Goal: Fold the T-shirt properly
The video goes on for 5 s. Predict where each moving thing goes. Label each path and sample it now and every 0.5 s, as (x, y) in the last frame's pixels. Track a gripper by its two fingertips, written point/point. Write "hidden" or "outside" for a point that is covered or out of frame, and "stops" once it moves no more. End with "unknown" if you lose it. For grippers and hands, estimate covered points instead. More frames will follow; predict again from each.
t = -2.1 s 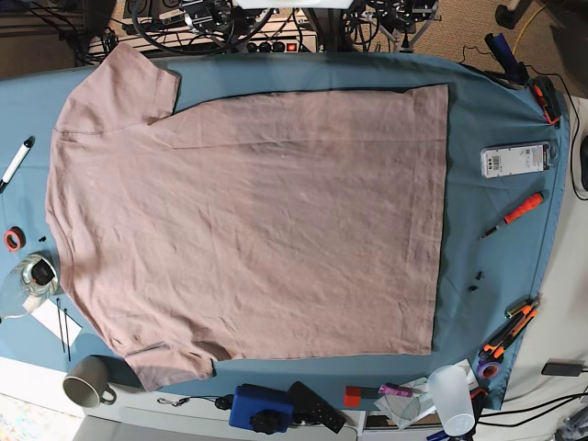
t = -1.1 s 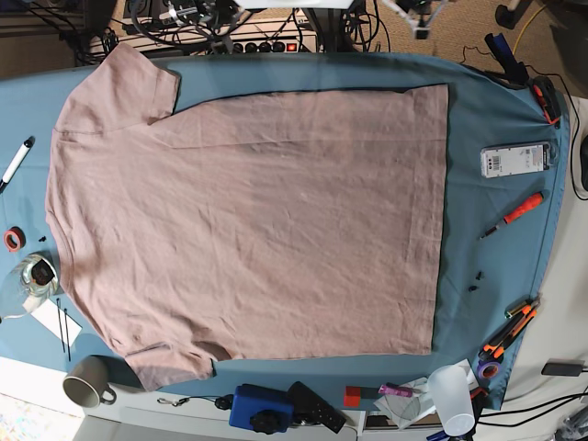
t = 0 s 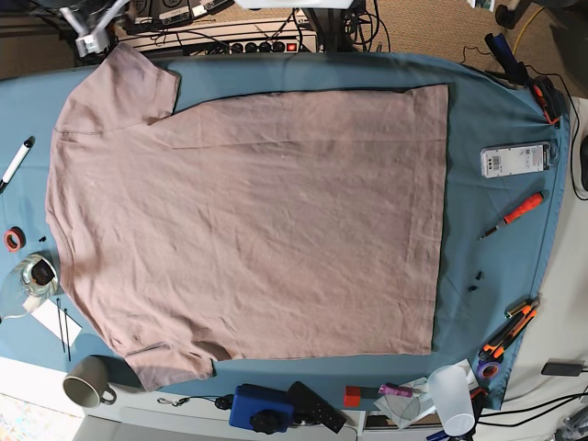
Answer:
robot's left gripper: outside (459, 27)/(458, 27) (459, 27)/(458, 27) (459, 29)/(458, 29) (460, 38)/(459, 38) (462, 88)/(452, 87) (461, 117)/(452, 118) (432, 110)/(423, 112) (410, 109)/(406, 110) (418, 125)/(417, 125) (469, 127)/(437, 132)
robot's right gripper: (136, 8)/(136, 8) (85, 45)/(85, 45) (106, 39)/(81, 42) (119, 62)/(100, 60) (126, 75)/(108, 73) (143, 77)/(126, 75) (145, 75)/(128, 72) (145, 74)/(128, 72) (144, 73)/(129, 71) (140, 70)/(135, 70) (140, 70)/(135, 70)

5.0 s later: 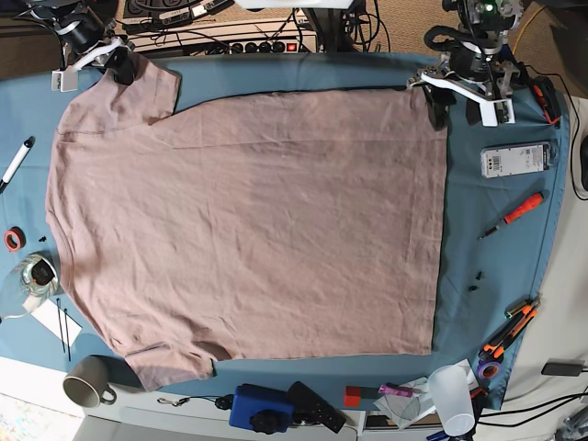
pink T-shirt: (245, 221) (245, 221) (252, 209) (258, 197) (265, 185) (268, 182) (268, 191) (267, 204) (268, 216) (269, 224) (269, 229)
robot's left gripper: (469, 127)/(437, 132) (452, 118)/(426, 125) (414, 108)/(405, 111) (415, 104)/(413, 104) (462, 74)/(460, 74) (480, 70)/(478, 70) (483, 92)/(481, 92) (486, 119)/(485, 120) (487, 160)/(485, 160) (479, 197)/(477, 198) (466, 217)/(464, 217)
robot's right gripper: (140, 70)/(135, 70) (138, 70)/(133, 69) (137, 70)/(133, 70) (121, 68)/(120, 68) (117, 42)/(116, 42) (101, 48)/(100, 48) (98, 68)/(97, 68) (105, 98)/(104, 98) (105, 133)/(104, 133) (116, 176)/(115, 176) (112, 212)/(110, 212)

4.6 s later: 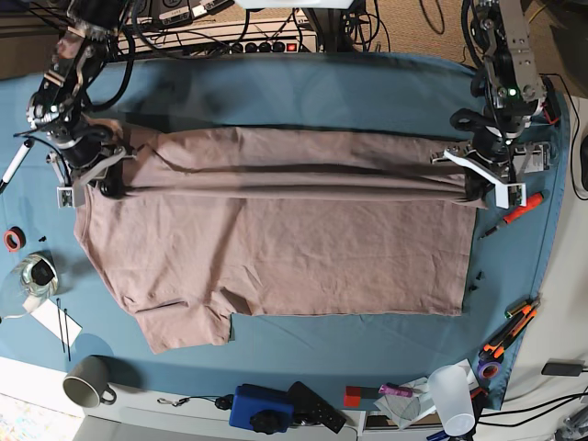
robot's left gripper: (477, 200)/(475, 200) (466, 227)/(464, 227) (458, 241)/(457, 241) (459, 251)/(457, 252) (490, 246)/(470, 248) (491, 218)/(470, 217) (488, 167)/(464, 163) (492, 162)/(468, 158) (482, 163)/(458, 160) (485, 183)/(459, 181) (488, 199)/(463, 202)
robot's right gripper: (118, 181)/(117, 181) (111, 218)/(110, 218) (120, 229)/(118, 229) (119, 232)/(118, 232) (120, 244)/(108, 244) (60, 231)/(49, 226) (65, 185)/(47, 177) (101, 170)/(88, 163) (111, 173)/(100, 166) stops

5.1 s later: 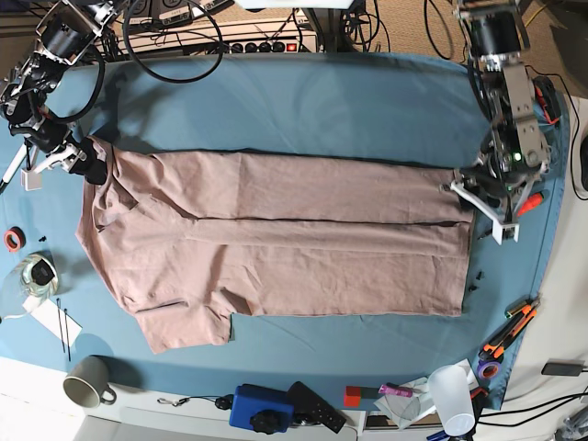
pink T-shirt: (267, 236) (268, 236) (266, 234) (262, 227) (257, 208) (254, 180) (255, 168) stops
robot's left gripper: (487, 201)/(462, 204) (469, 204)/(460, 206) (462, 201)/(460, 201) (461, 174)/(459, 174) (467, 155)/(465, 155) (471, 129)/(469, 129) (471, 116)/(468, 116) (486, 121)/(460, 118) (496, 164)/(466, 160) (487, 169)/(458, 163) (485, 167)/(456, 162)
robot's right gripper: (112, 169)/(100, 162) (108, 163)/(104, 161) (104, 161)/(102, 161) (82, 142)/(81, 142) (70, 142)/(69, 142) (59, 101)/(58, 100) (62, 87)/(61, 87) (58, 93)/(51, 91) (21, 166)/(14, 163) (58, 251)/(41, 252) (107, 278)/(91, 279)

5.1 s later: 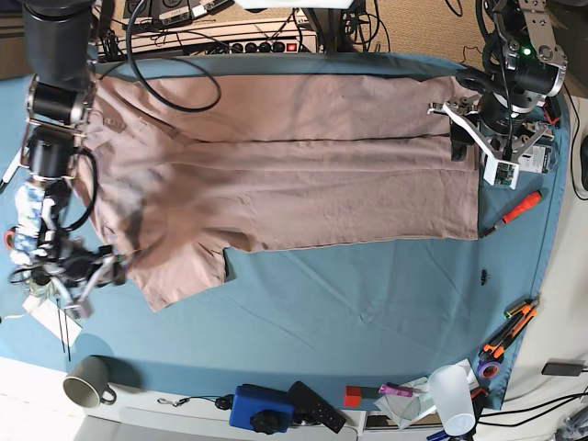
robot's right gripper: (120, 273)/(104, 276) (129, 252)/(128, 252) (129, 250)/(129, 250) (115, 248)/(102, 252) (127, 267)/(114, 269) (144, 257)/(143, 257) (115, 243)/(115, 243) (128, 186)/(120, 190) (100, 231)/(89, 234) (113, 212)/(102, 212) (121, 215)/(120, 215)

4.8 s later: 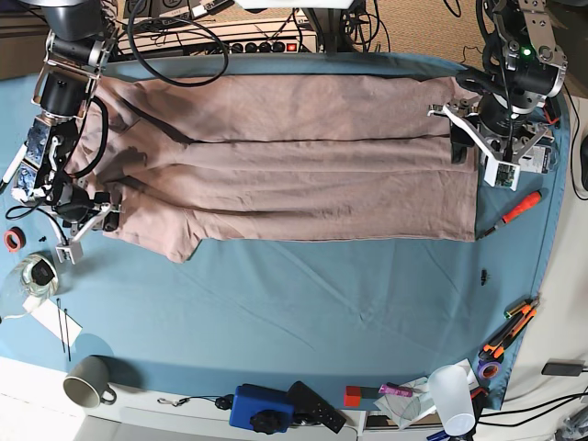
pink T-shirt: (261, 160) (261, 160) (261, 161) (261, 162) (261, 162) (261, 162) (261, 162) (260, 161) (261, 148) (260, 133) (256, 126)
robot's left gripper: (483, 169)/(454, 164) (483, 169)/(454, 164) (484, 173)/(455, 168) (487, 187)/(457, 182) (484, 227)/(459, 224) (473, 230)/(451, 230) (454, 230)/(452, 230) (447, 235)/(446, 235) (455, 201)/(454, 201) (458, 181)/(457, 181) (458, 158)/(457, 157)
robot's right gripper: (122, 213)/(111, 214) (118, 216)/(117, 216) (110, 241)/(109, 241) (109, 245)/(108, 245) (109, 242)/(108, 243) (109, 242)/(108, 242) (109, 243)/(108, 243) (100, 255)/(99, 256) (81, 216)/(80, 216) (63, 172)/(63, 173) (59, 133)/(59, 133)

